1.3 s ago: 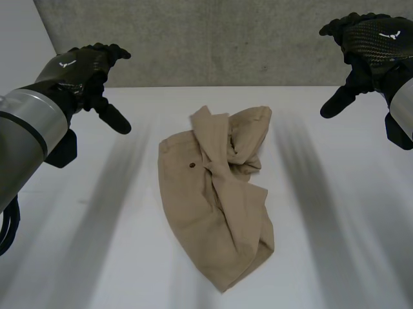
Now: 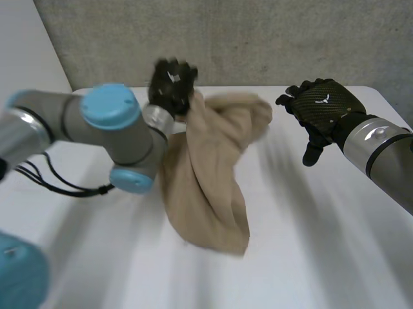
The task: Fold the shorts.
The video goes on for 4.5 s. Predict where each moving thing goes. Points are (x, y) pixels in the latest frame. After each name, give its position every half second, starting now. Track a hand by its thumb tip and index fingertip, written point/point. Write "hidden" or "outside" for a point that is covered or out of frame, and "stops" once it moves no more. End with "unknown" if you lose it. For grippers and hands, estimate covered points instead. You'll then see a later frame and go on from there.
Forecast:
tan shorts: (212, 169) (217, 176) (210, 185) (207, 196) (175, 187) (190, 194) (188, 183) (169, 157) (143, 154) (109, 165)
left robot hand: (186, 112)/(195, 72) (255, 123)/(267, 85) (239, 141)/(251, 79) (185, 185)/(199, 128) (109, 174)/(134, 127) (141, 195)/(156, 171) (145, 164)/(156, 135) (153, 89)/(158, 64) (141, 42)/(146, 21) (135, 35)/(137, 14)
right robot hand: (308, 163)/(277, 102) (345, 128)/(335, 61) (355, 121)/(350, 51) (339, 136)/(327, 71) (303, 157)/(285, 95) (237, 175)/(212, 126) (226, 144)/(203, 118) (271, 166)/(240, 110) (228, 163)/(203, 112) (194, 178)/(187, 164)

